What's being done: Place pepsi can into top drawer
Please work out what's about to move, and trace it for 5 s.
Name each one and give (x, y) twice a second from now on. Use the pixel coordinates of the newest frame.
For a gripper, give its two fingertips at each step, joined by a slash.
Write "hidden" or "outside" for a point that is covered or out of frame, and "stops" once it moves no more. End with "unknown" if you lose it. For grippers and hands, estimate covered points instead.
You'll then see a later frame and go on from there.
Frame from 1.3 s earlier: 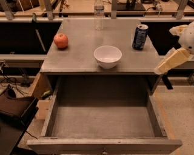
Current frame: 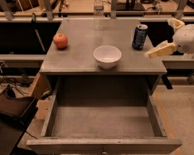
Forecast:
blue pepsi can: (140, 37) (140, 37) (140, 37) (140, 37) (140, 37) (140, 37) (140, 37) (139, 37) (138, 37) (135, 37) (134, 37)
white robot gripper with yellow fingers: (146, 55)/(169, 21) (147, 43)/(173, 13) (148, 31)/(177, 5) (147, 32)/(175, 13) (145, 35)/(171, 21) (142, 37)/(165, 27) (137, 37)/(159, 28) (131, 39)/(150, 29) (125, 40)/(141, 29) (124, 37)/(130, 30) (125, 37)/(129, 31)

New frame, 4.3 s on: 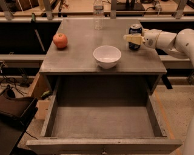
blue pepsi can: (135, 37) (134, 37) (133, 37) (137, 28) (142, 23) (135, 38) (128, 56) (125, 63) (122, 70) (111, 89) (102, 97)
white robot gripper with yellow fingers: (124, 38)/(130, 30) (125, 37)/(129, 31) (124, 37)/(128, 31) (127, 28)/(132, 22) (130, 23)/(135, 15) (124, 39)/(130, 30) (118, 57)/(122, 48) (115, 64)/(119, 55) (112, 72)/(117, 62) (101, 92)/(105, 82) (94, 100)/(97, 90)

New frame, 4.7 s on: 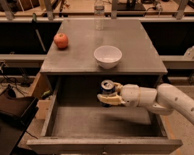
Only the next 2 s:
blue pepsi can: (107, 93) (99, 98) (96, 101) (94, 102) (93, 103)
white robot gripper with yellow fingers: (98, 97)/(102, 87) (91, 102)/(94, 92) (88, 104)/(91, 95) (86, 106)/(89, 96) (85, 107)/(88, 97)

